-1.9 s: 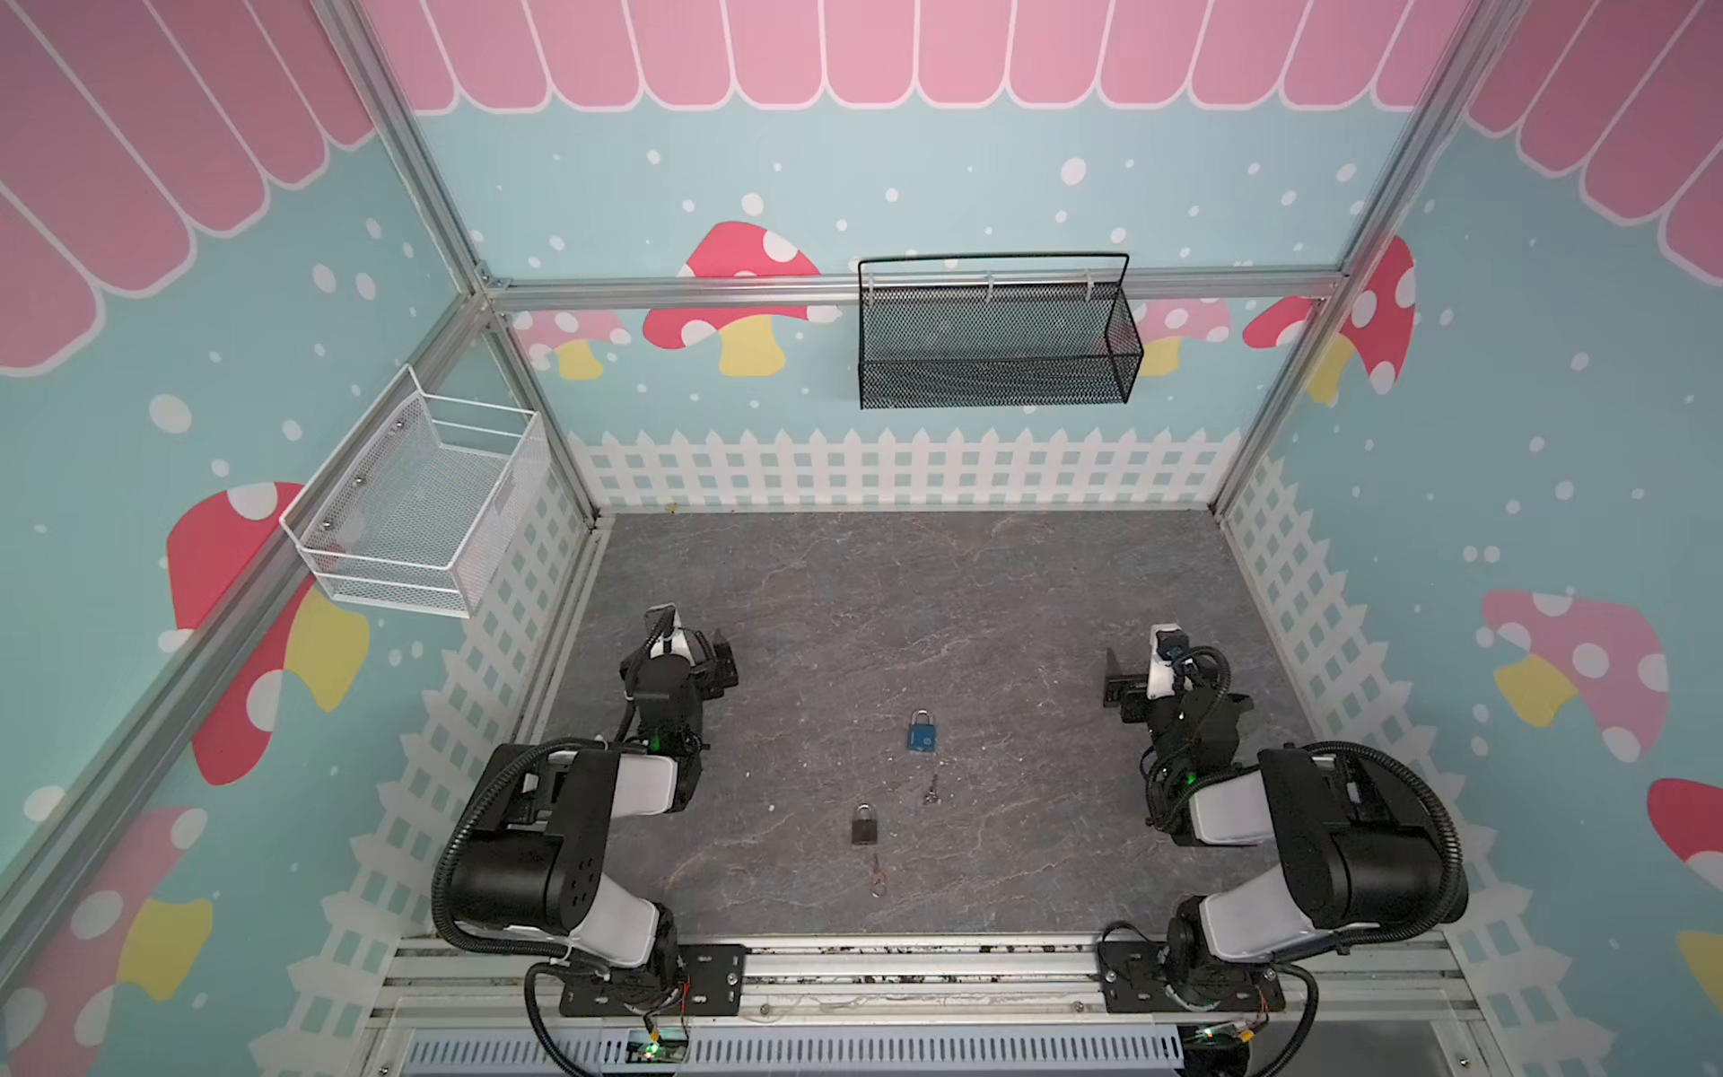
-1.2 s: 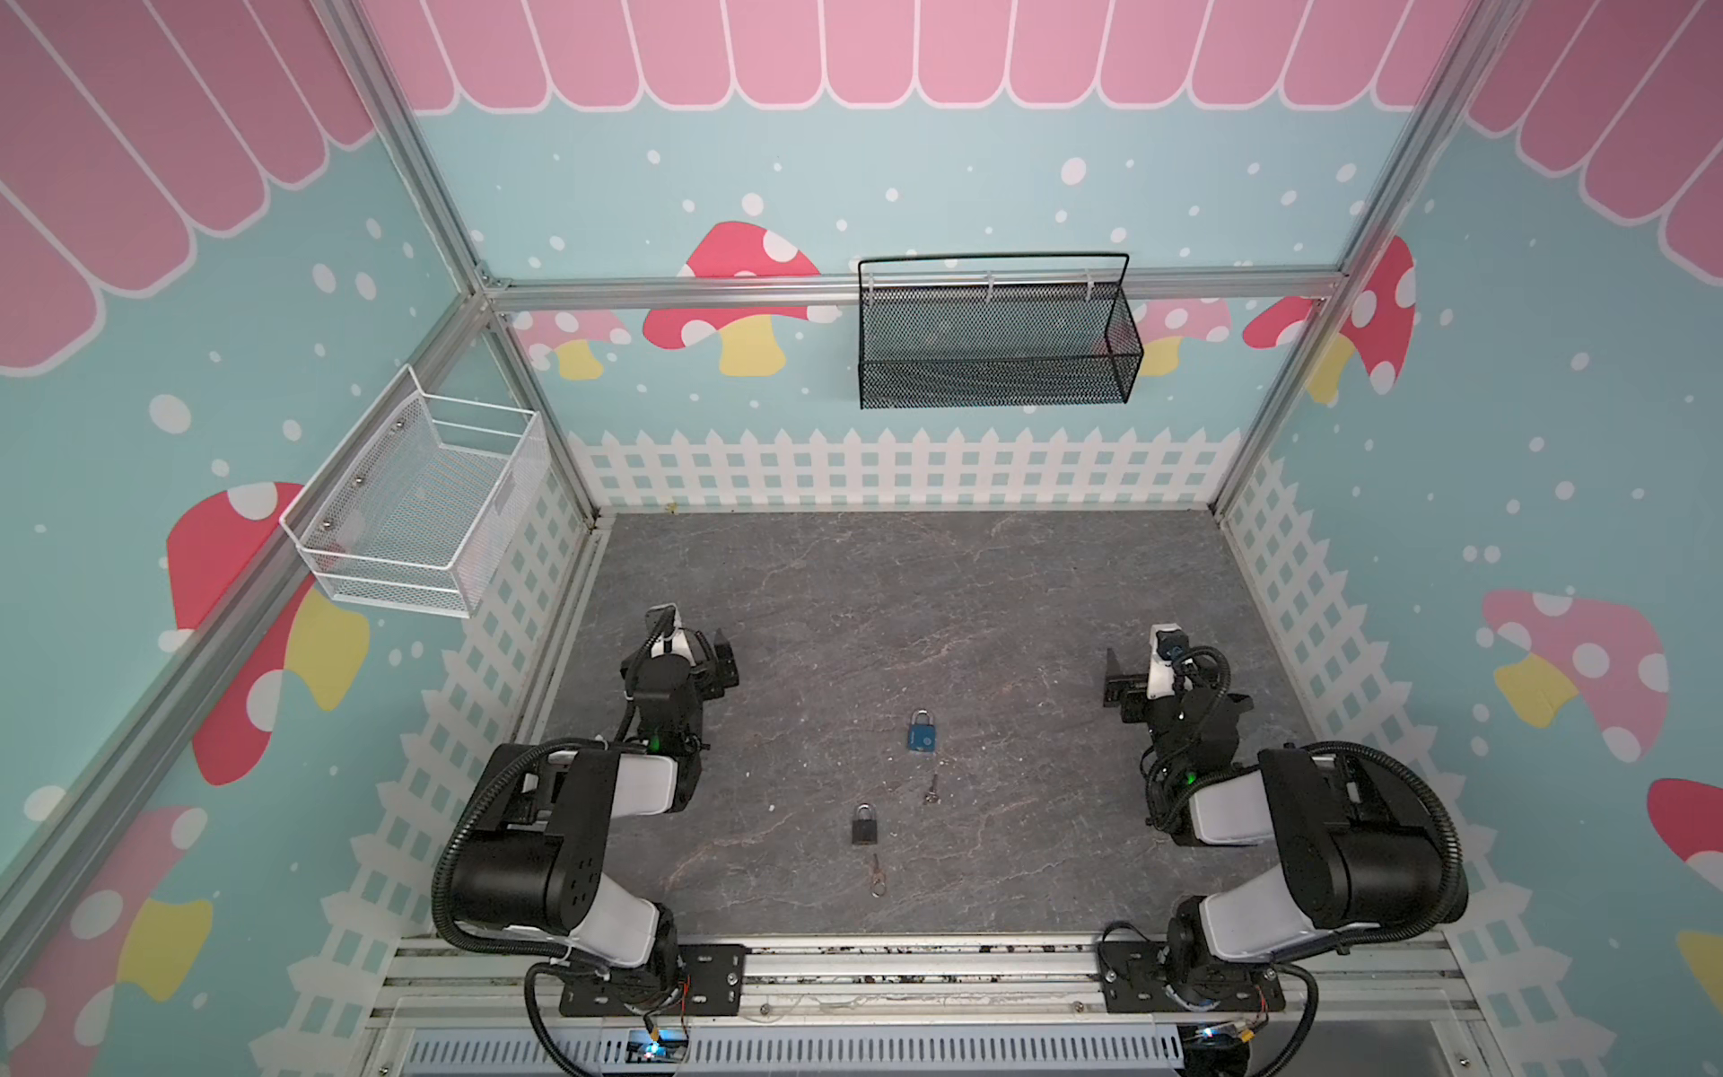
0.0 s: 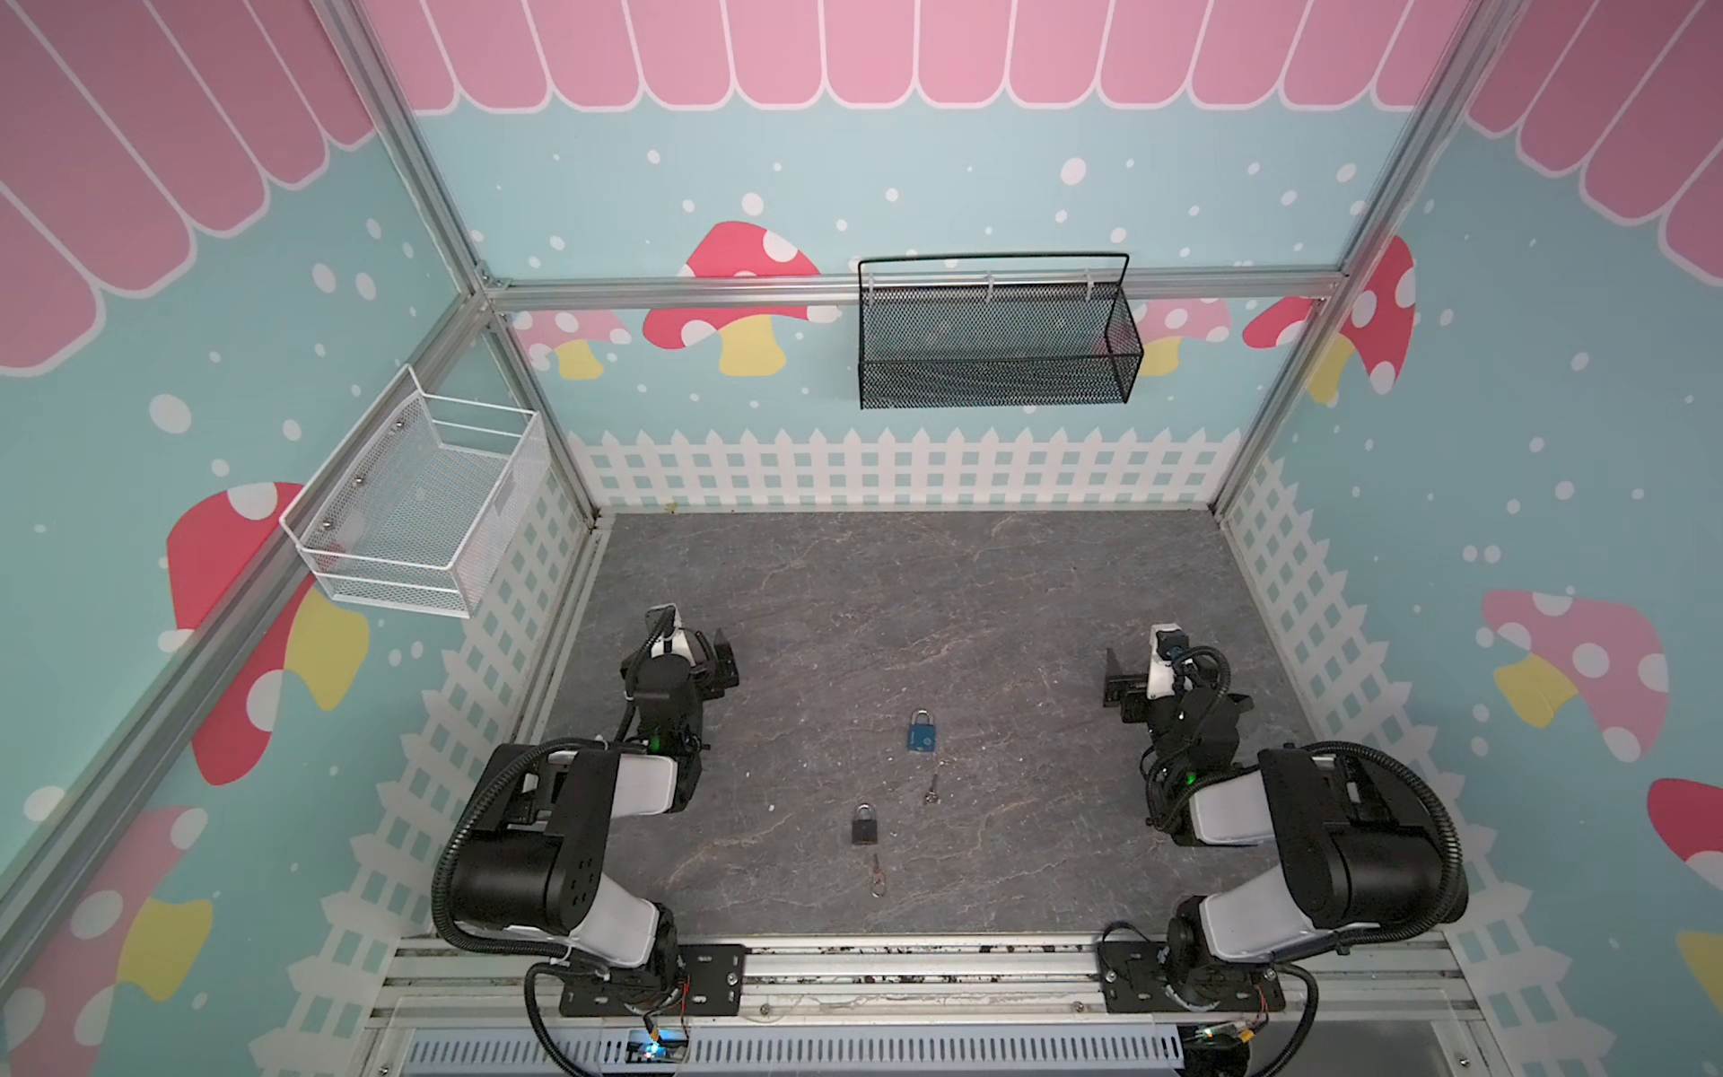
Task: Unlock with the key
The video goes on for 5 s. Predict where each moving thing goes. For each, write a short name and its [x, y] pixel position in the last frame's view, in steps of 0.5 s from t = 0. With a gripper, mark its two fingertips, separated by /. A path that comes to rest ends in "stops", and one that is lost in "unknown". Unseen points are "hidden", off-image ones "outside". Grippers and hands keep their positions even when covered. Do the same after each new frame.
robot's left gripper: [653, 644]/[719, 633] [653, 644]/[719, 633] [651, 643]/[717, 632] [622, 624]/[690, 600] [648, 654]/[698, 617] [728, 700]/[782, 672] [778, 735]/[835, 714] [776, 735]/[832, 709] [779, 738]/[835, 711] [797, 743]/[854, 719] [799, 734]/[857, 710]
robot's right gripper: [1111, 652]/[1179, 648] [1111, 652]/[1179, 648] [1117, 645]/[1186, 641] [1144, 615]/[1211, 631] [1104, 619]/[1160, 638] [982, 684]/[1038, 684] [930, 769]/[984, 764] [900, 785]/[954, 777] [916, 798]/[968, 787] [944, 806]/[990, 794] [929, 803]/[966, 793]

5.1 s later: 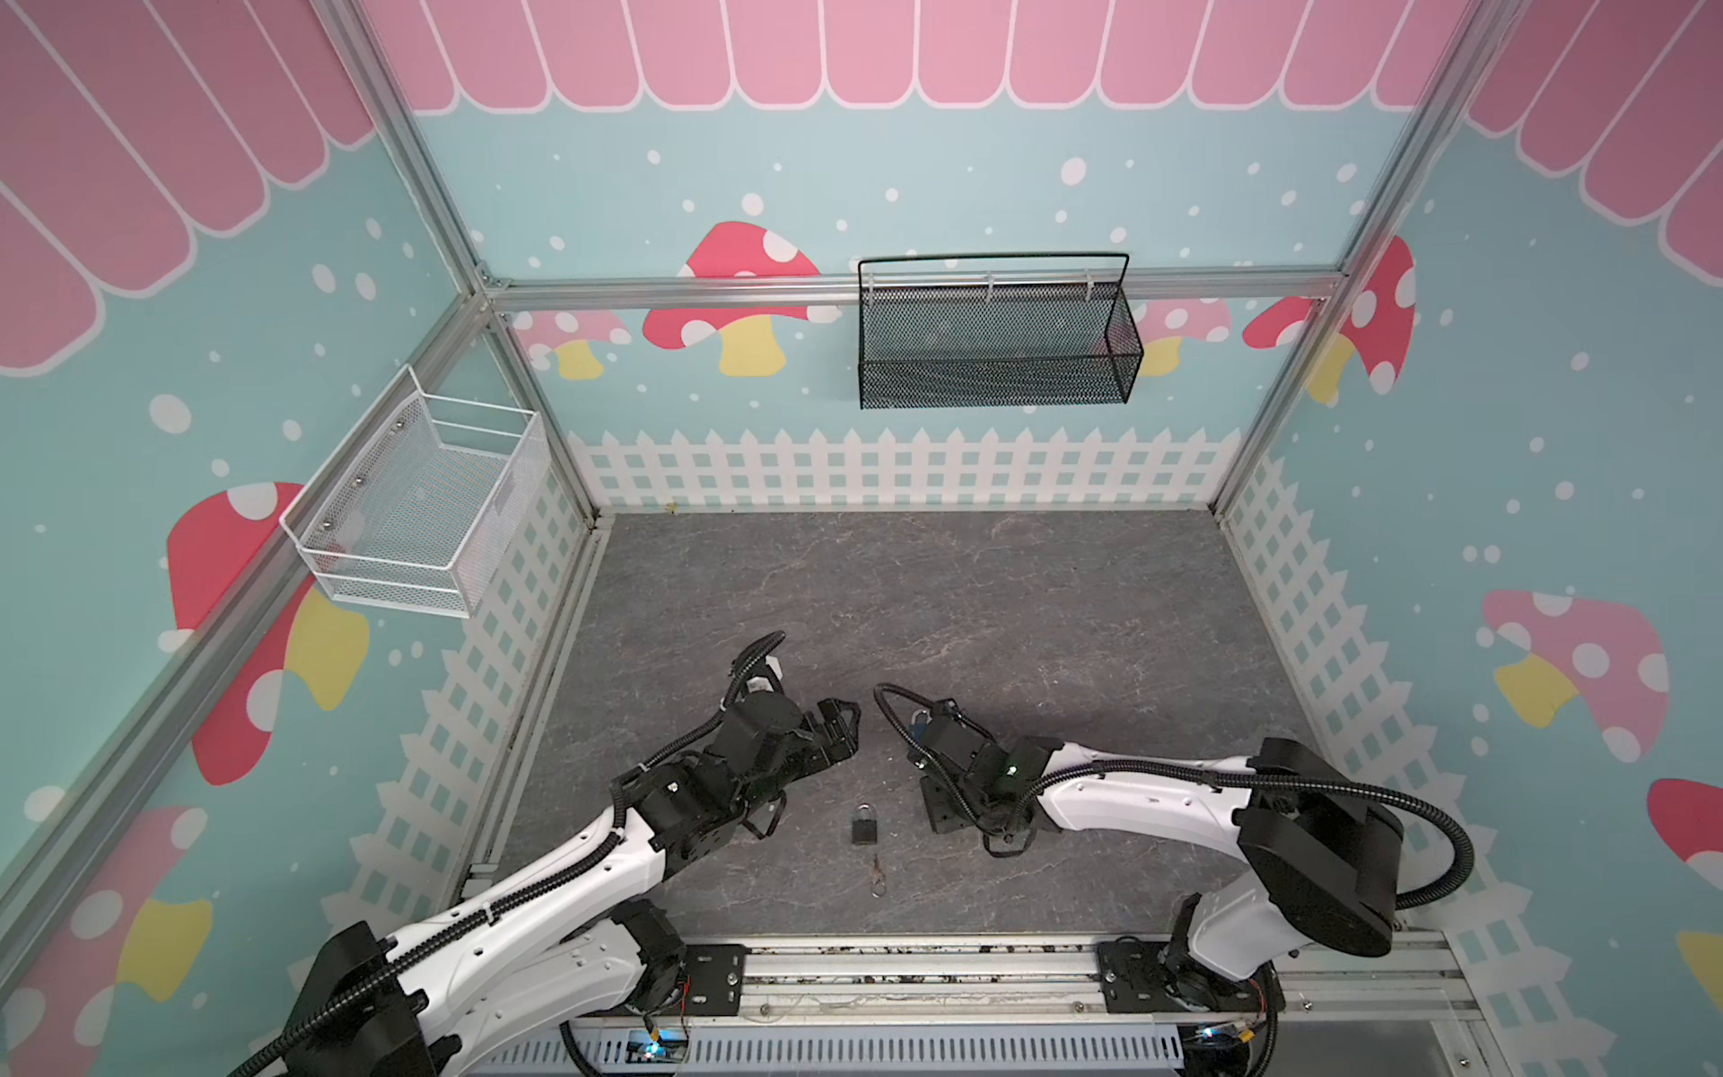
small silver key with ring: hidden hidden hidden hidden hidden [934, 711] [932, 711] [931, 708] [931, 707] [932, 691] [948, 656]
robot's left gripper: [799, 733]/[856, 710] [800, 733]/[858, 710] [803, 732]/[861, 709] [810, 732]/[864, 705] [834, 721]/[885, 694] [884, 701]/[923, 684] [916, 687]/[931, 683] [931, 686]/[936, 684] [934, 689]/[934, 689] [928, 661]/[929, 661] [948, 625]/[948, 625]
robot's right gripper: [928, 803]/[963, 793] [930, 800]/[949, 795] [935, 797]/[941, 795] [954, 787]/[955, 786] [948, 751]/[950, 750] [937, 729]/[938, 728] [931, 730]/[932, 728] [933, 728]/[934, 726] [936, 724]/[937, 722] [928, 730]/[960, 690] [959, 678]/[968, 654]

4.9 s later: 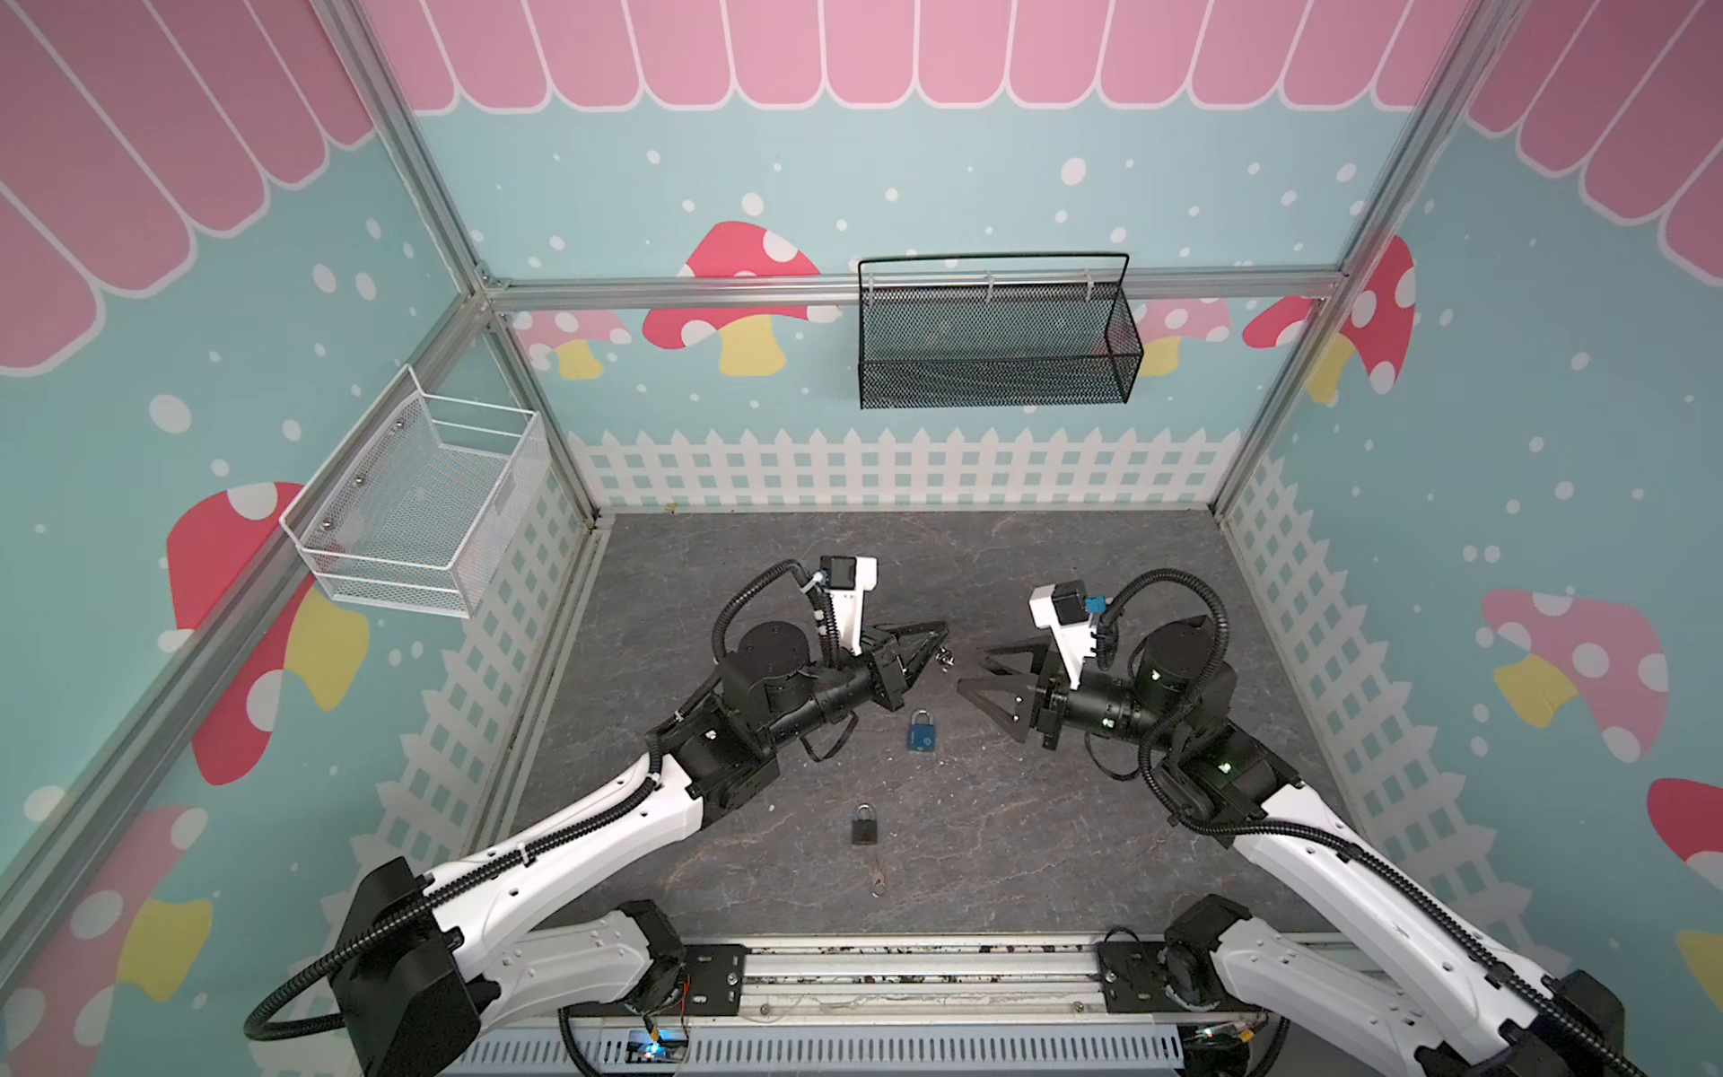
small silver key with ring: [945, 657] [959, 654] [961, 654] [959, 654] [966, 656] [978, 689] [985, 717] [988, 735] [991, 749] stops
robot's left gripper: [945, 627]/[945, 627] [958, 625]/[959, 625] [961, 626]/[962, 626] [960, 629]/[961, 629] [957, 631]/[960, 633] [897, 637]/[934, 640] [896, 709]/[942, 714] [900, 730]/[941, 735] [908, 738]/[942, 743] [913, 736]/[935, 738] [908, 733]/[928, 731]
robot's right gripper: [959, 684]/[973, 656] [954, 677]/[955, 665] [952, 668]/[952, 661] [954, 663]/[954, 659] [957, 663]/[957, 662] [977, 691]/[977, 691] [998, 754]/[999, 754] stops

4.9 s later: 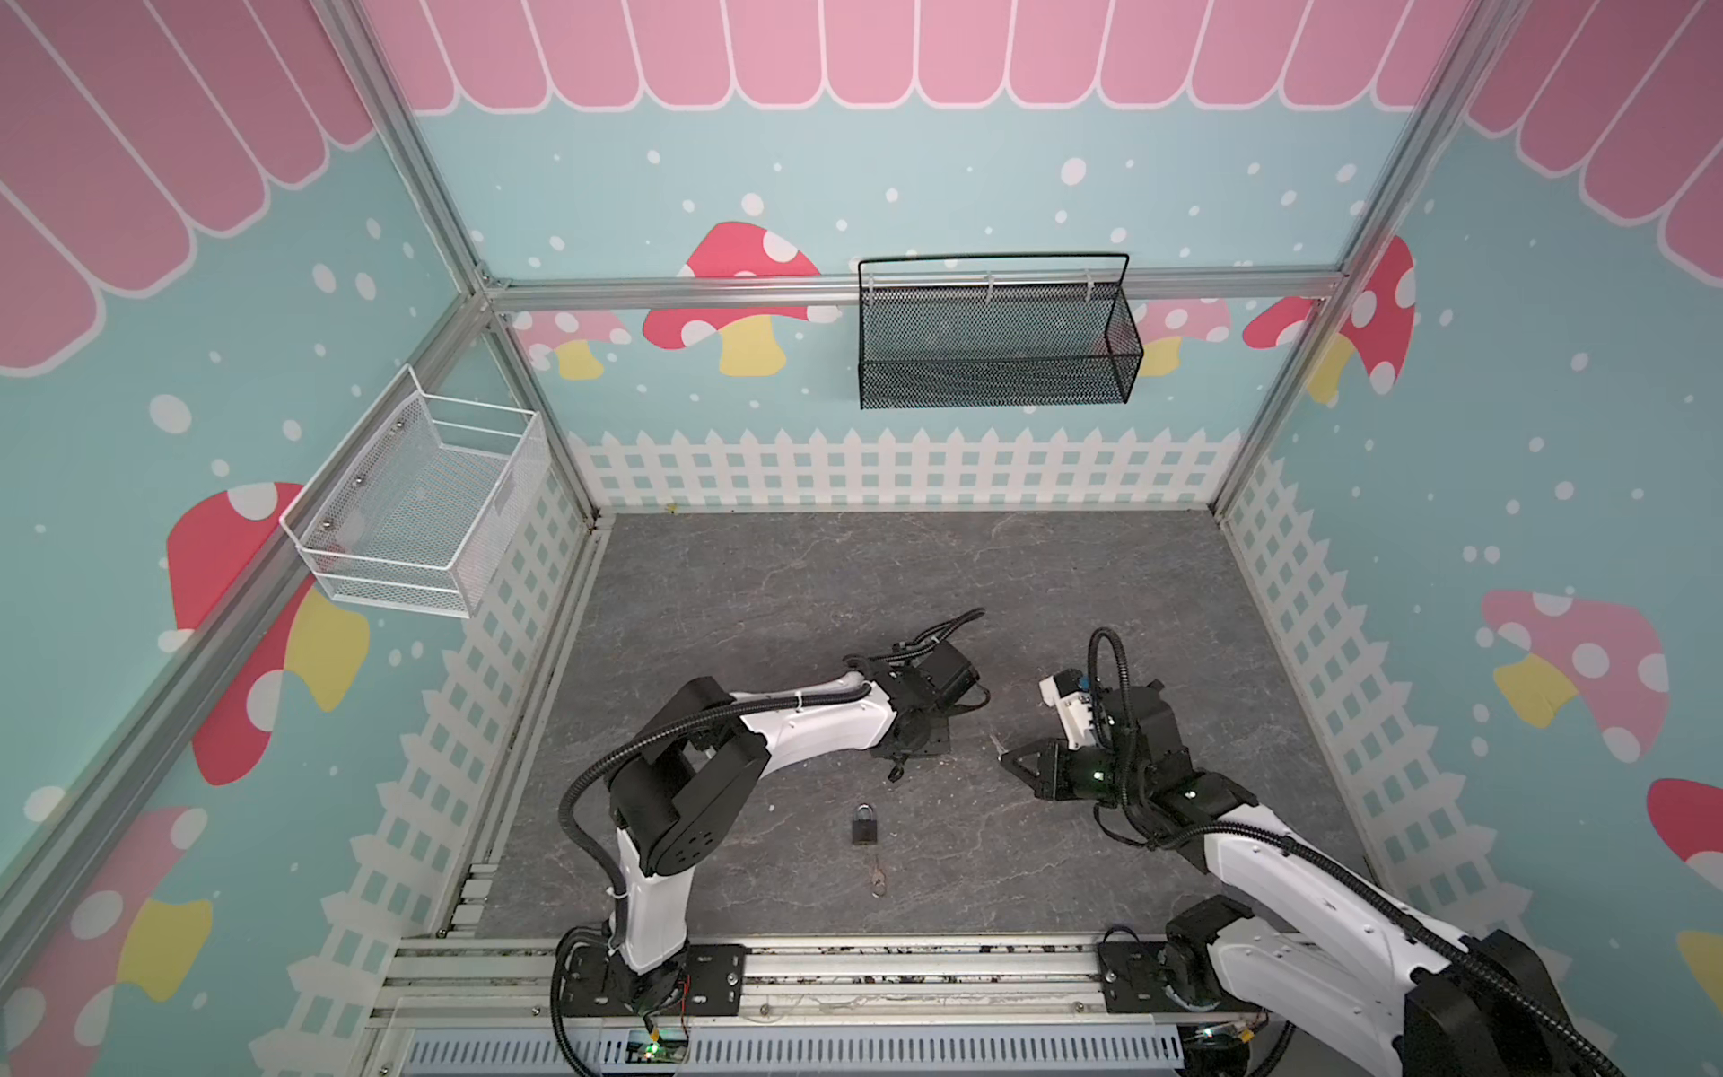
small silver key with ring: [999, 749] [975, 747] [940, 737] [915, 729] [907, 716] [902, 711] [904, 707] hidden hidden hidden hidden
robot's left gripper: [907, 738]/[928, 737] [898, 709]/[918, 701] [890, 695]/[908, 683] stops
robot's right gripper: [1003, 759]/[1004, 759] [982, 755]/[983, 755] [940, 752]/[942, 752] [914, 736]/[915, 736] [909, 728]/[911, 728] [905, 722]/[906, 722] [908, 716]/[909, 716] [908, 710]/[910, 710] [914, 712]/[915, 713] [906, 713]/[908, 713] [910, 699]/[911, 700]

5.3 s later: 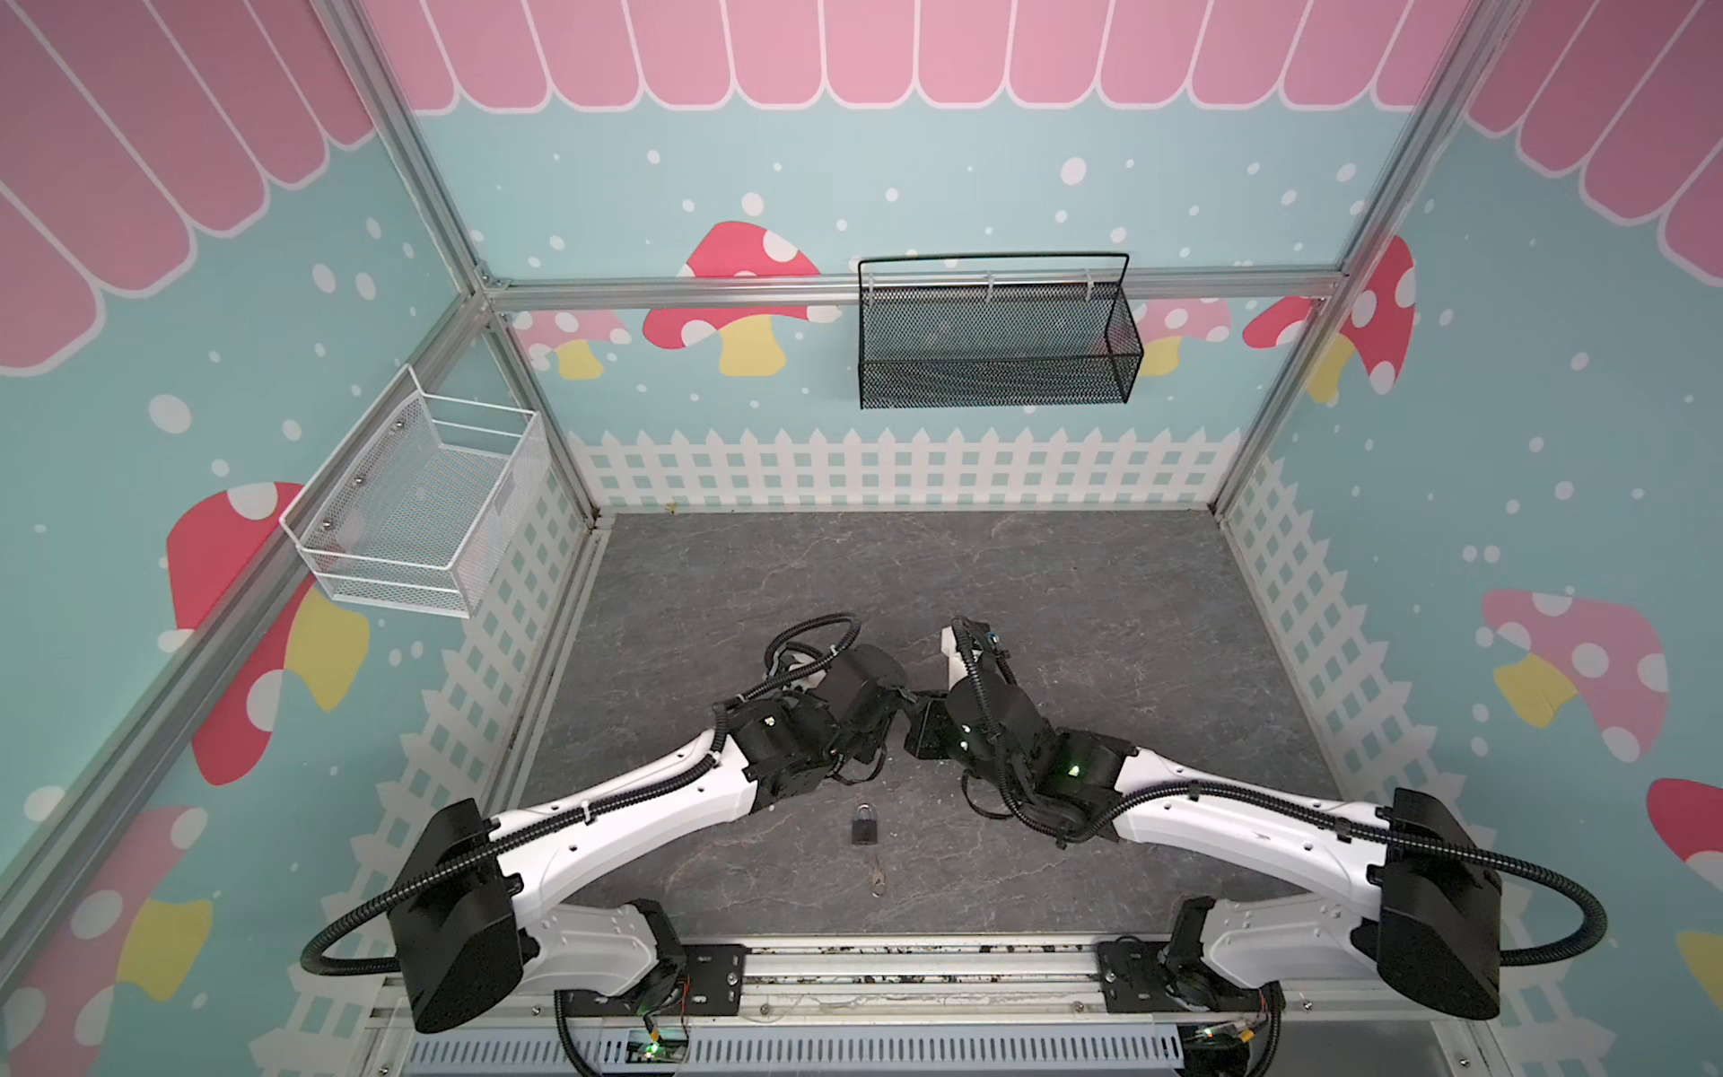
blue padlock: hidden hidden [879, 689] [874, 687] [871, 687] [868, 686] [863, 683] [856, 674] [843, 660] [880, 660] [914, 661]
small silver key with ring: hidden [895, 697] [891, 698] [888, 699] [885, 696] [882, 696] [880, 697] [875, 689] [863, 684] hidden hidden
robot's left gripper: [888, 697]/[896, 677] [880, 702]/[887, 682] [881, 702]/[887, 682] [877, 704]/[882, 683] [877, 697]/[881, 677] [871, 695]/[874, 675] [871, 697]/[874, 677] [863, 688]/[868, 668] [835, 675]/[847, 660] [880, 662]/[899, 667] [916, 661]/[935, 675]
robot's right gripper: [906, 696]/[907, 697] [897, 701]/[898, 702] [897, 702]/[898, 703] [894, 704]/[894, 704] [893, 698]/[893, 699] [887, 696]/[887, 697] [889, 700]/[889, 701] [885, 692]/[887, 695] [919, 688]/[947, 697] [952, 675]/[994, 667] [951, 659]/[996, 638]

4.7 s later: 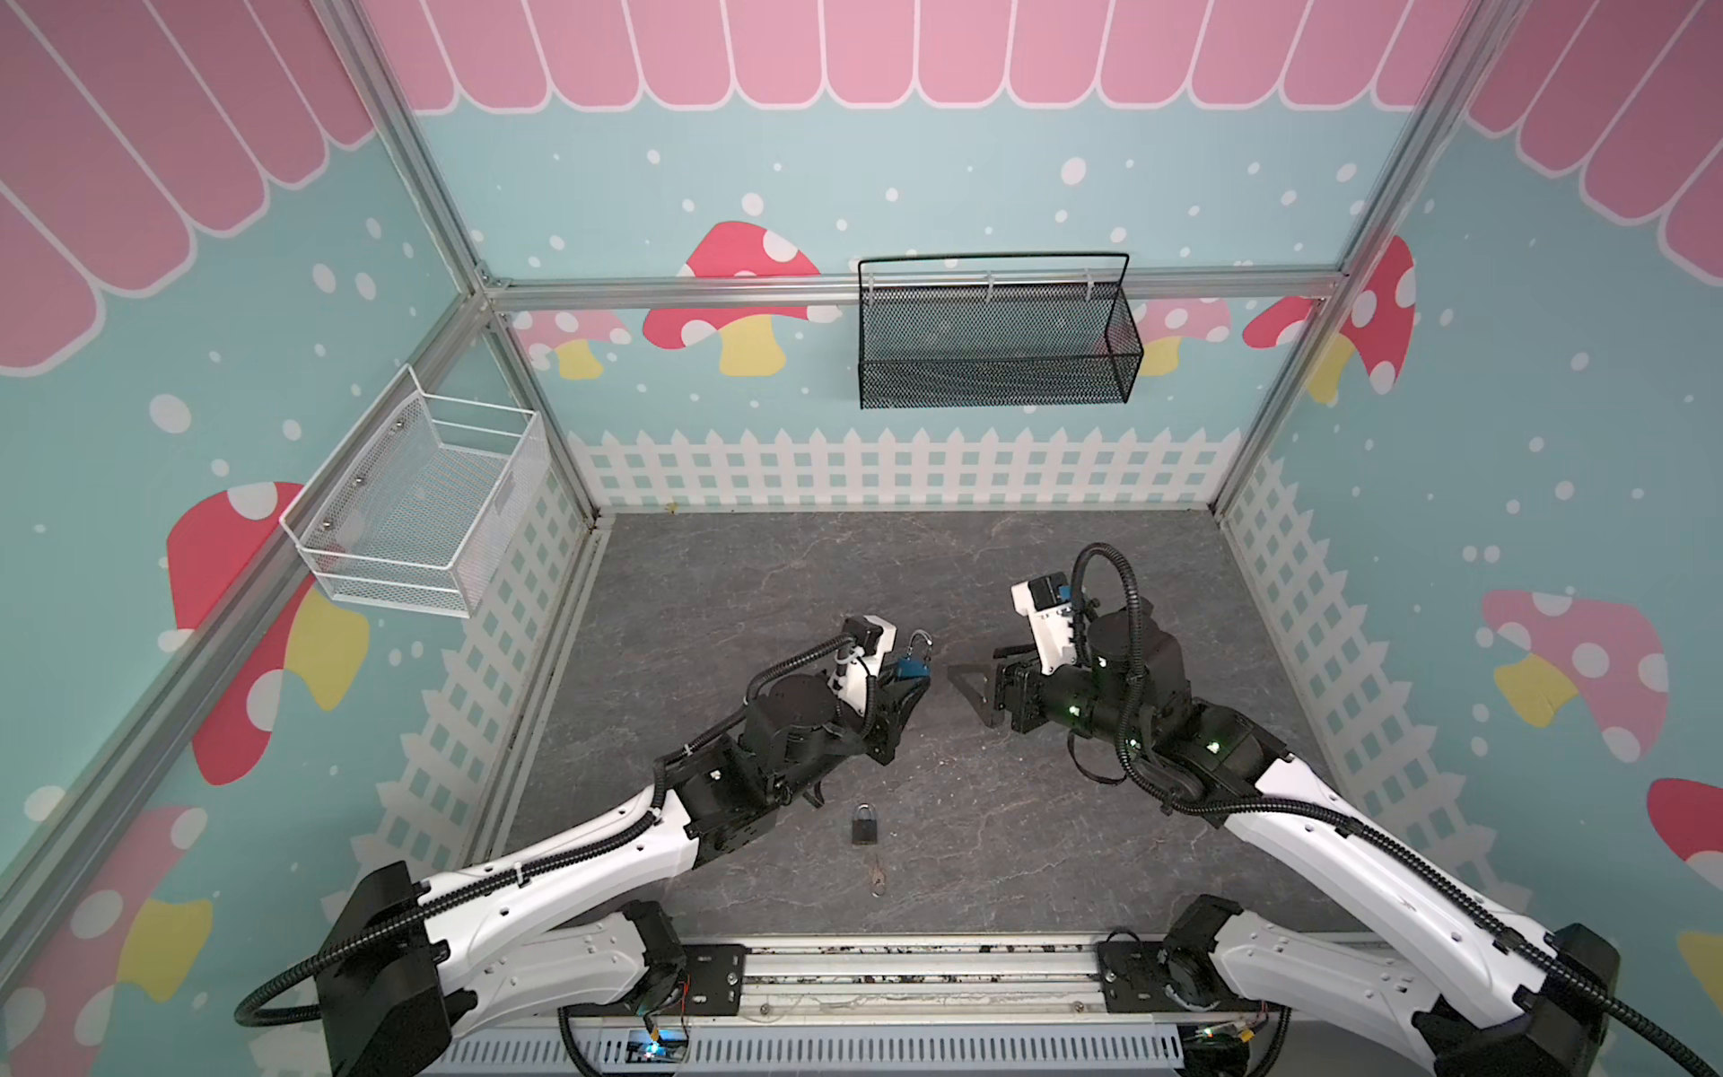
robot's left gripper: [905, 667]/[924, 679] [918, 661]/[937, 676] [914, 658]/[933, 672] [913, 658]/[933, 672] [913, 660]/[933, 674] [914, 661]/[933, 675] [912, 659]/[931, 673] [903, 653]/[923, 666] [898, 630]/[919, 639] [860, 669]/[880, 669] [856, 680]/[875, 678]
robot's right gripper: [951, 671]/[994, 655] [946, 643]/[993, 622] [933, 626]/[983, 603] [923, 616]/[978, 590] [922, 619]/[981, 593] [931, 622]/[994, 590] [942, 622]/[1002, 588] [958, 638]/[1015, 604] [989, 653]/[1053, 627] [982, 714]/[1039, 704] [974, 713]/[1030, 705]

